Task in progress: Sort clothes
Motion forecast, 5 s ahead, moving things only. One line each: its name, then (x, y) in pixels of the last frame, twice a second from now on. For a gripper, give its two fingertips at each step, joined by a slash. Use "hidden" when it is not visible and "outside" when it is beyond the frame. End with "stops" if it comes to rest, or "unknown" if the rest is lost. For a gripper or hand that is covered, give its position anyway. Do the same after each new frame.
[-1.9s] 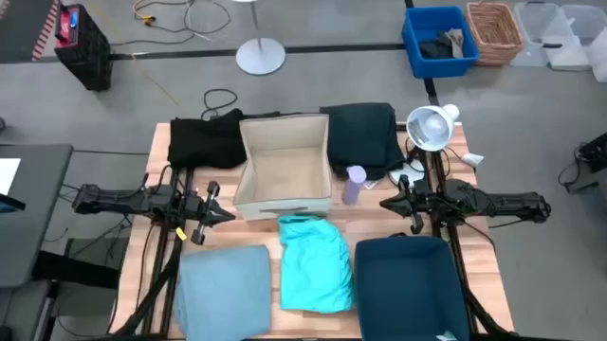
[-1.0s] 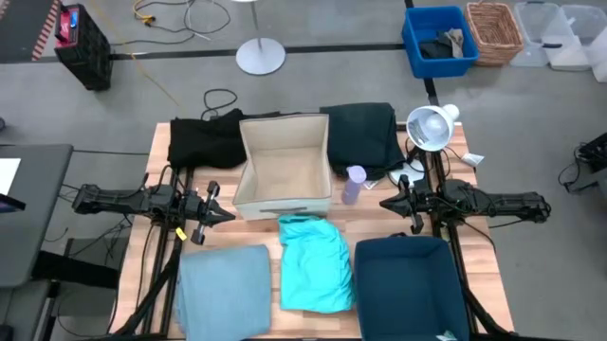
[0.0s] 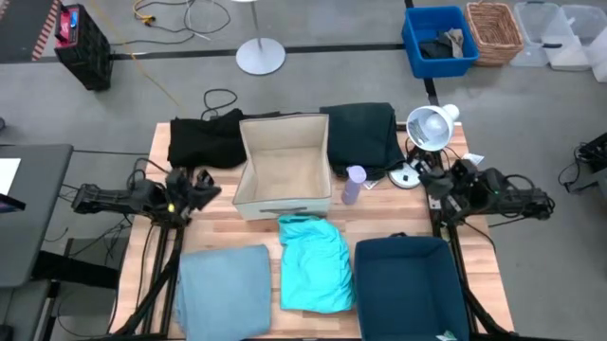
turquoise garment: (314, 265) (314, 265) (314, 265) (314, 265) (314, 265) (314, 265) (313, 267) (312, 269) (309, 269) (299, 254) (288, 198)
robot's left gripper: (222, 190)/(222, 190) (213, 172)/(213, 172) (210, 169)/(210, 169) (212, 170)/(212, 170) (214, 172)/(213, 172) (214, 172)/(213, 172) (214, 172)/(213, 172) (215, 173)/(215, 173) (215, 172)/(214, 173) (215, 174)/(215, 174) (218, 176)/(218, 176)
robot's right gripper: (419, 178)/(418, 176) (374, 196)/(372, 194) (312, 230)/(311, 228) (303, 264)/(307, 253) (309, 267)/(318, 255) (314, 269)/(323, 258) (312, 276)/(318, 267) (314, 272)/(314, 271) (312, 270)/(312, 270) (315, 253)/(315, 253) (305, 201)/(305, 201)

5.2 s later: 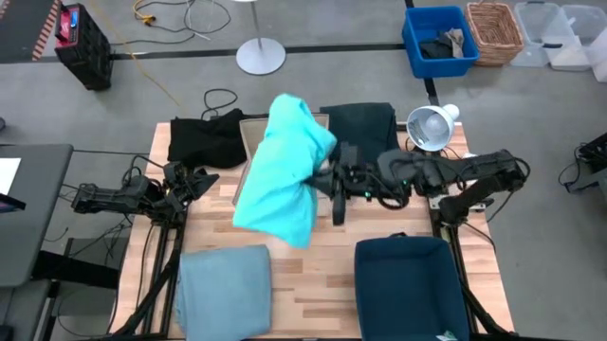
turquoise garment: (284, 172) (281, 138) (279, 154) (285, 169) stops
robot's left gripper: (218, 176)/(218, 176) (215, 177)/(215, 177) (216, 177)/(216, 177) (217, 178)/(217, 178) (219, 179)/(218, 179) (220, 180)/(220, 181) (223, 185)/(223, 185) stops
robot's right gripper: (301, 177)/(301, 177) (293, 138)/(293, 138) (280, 147)/(290, 136) (278, 170)/(284, 155) (277, 231)/(277, 210) (234, 253)/(236, 233) (238, 274)/(241, 258) (248, 268)/(256, 251) (253, 264)/(263, 249) stops

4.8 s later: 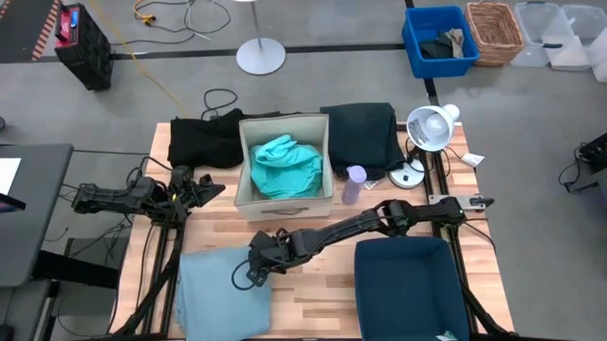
light blue jeans: (224, 293) (224, 293) (224, 293) (226, 291) (230, 289) (242, 265) (250, 244) (268, 233) (272, 210) (280, 197) (277, 204)
robot's left gripper: (225, 187)/(224, 188) (225, 188)/(225, 188) (226, 188)/(225, 189) (226, 189)/(226, 189) (226, 189)/(226, 189) (220, 184)/(220, 184) (213, 178)/(212, 179) stops
robot's right gripper: (252, 265)/(263, 252) (252, 266)/(262, 253) (256, 264)/(259, 260) (257, 264)/(257, 264) (250, 256)/(250, 256) (251, 241)/(251, 241) (269, 203)/(269, 203) (286, 183)/(286, 183) (285, 128)/(285, 128) (274, 115)/(274, 114) (275, 120)/(275, 120)

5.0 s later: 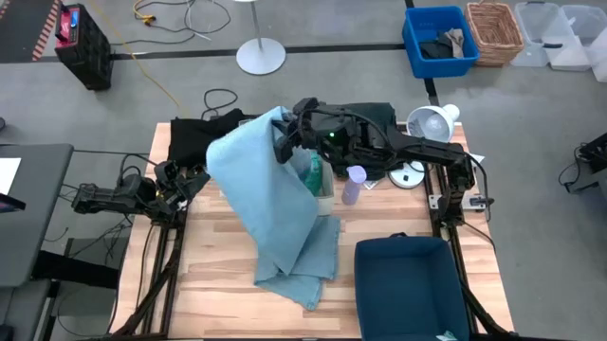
light blue jeans: (277, 204) (286, 207) (288, 207) (289, 207) (289, 207) (289, 207) (289, 207) (290, 206) (291, 206) (288, 210) (287, 219)
robot's right gripper: (275, 120)/(275, 120) (292, 128)/(294, 127) (289, 129)/(306, 120) (278, 166)/(288, 147) (303, 226)/(307, 203) (319, 234)/(324, 213) (309, 223)/(315, 203) (309, 209)/(315, 192) (312, 202)/(313, 199) (305, 202)/(305, 202) (296, 191)/(296, 191)

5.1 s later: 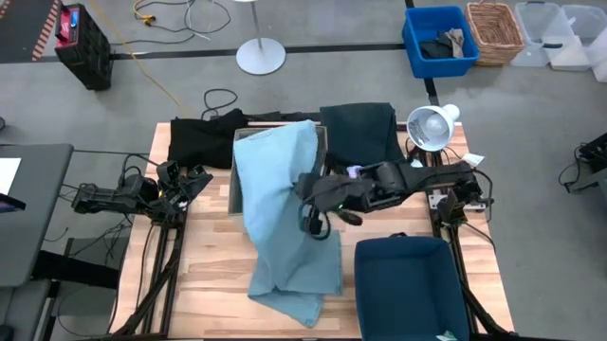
robot's left gripper: (212, 176)/(211, 177) (212, 176)/(211, 177) (213, 177)/(212, 177) (217, 180)/(216, 180) (217, 180)/(216, 180) (218, 186)/(217, 186) (220, 190)/(219, 191) (221, 184)/(221, 185) stops
robot's right gripper: (292, 185)/(292, 185) (283, 146)/(283, 146) (266, 199)/(271, 187) (260, 183)/(268, 163) (284, 226)/(286, 204) (283, 255)/(282, 234) (286, 250)/(280, 233) (287, 242)/(278, 230) (285, 234)/(279, 226) (279, 228)/(279, 228) (266, 202)/(266, 202)

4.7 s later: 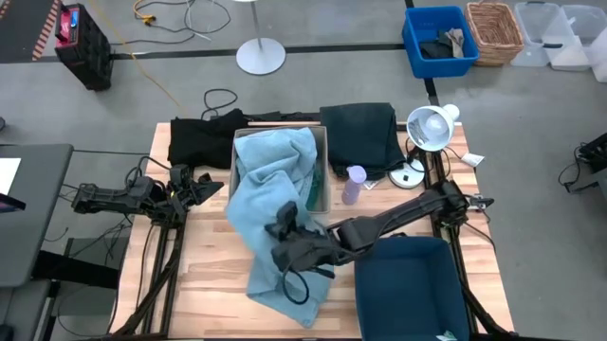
turquoise garment: (283, 181) hidden hidden (283, 181) hidden (283, 181) (283, 181) (283, 181) (283, 181) hidden (279, 201)
light blue jeans: (283, 224) (282, 220) (280, 224) (278, 228) (278, 228) (278, 228) (278, 228) (278, 228) (277, 229) (273, 234) (266, 211)
beige fabric bin: (279, 178) (279, 178) (279, 178) (279, 178) (279, 178) (279, 178) (279, 178) (279, 178) (279, 178) (277, 190) (276, 196)
robot's right gripper: (266, 226)/(266, 225) (270, 162)/(270, 162) (278, 104)/(278, 104) (278, 162)/(281, 154) (268, 207)/(274, 185) (284, 262)/(290, 240) (276, 268)/(288, 254) (269, 246)/(282, 236) (271, 245)/(272, 244) (254, 252)/(254, 252) (256, 187)/(256, 187)

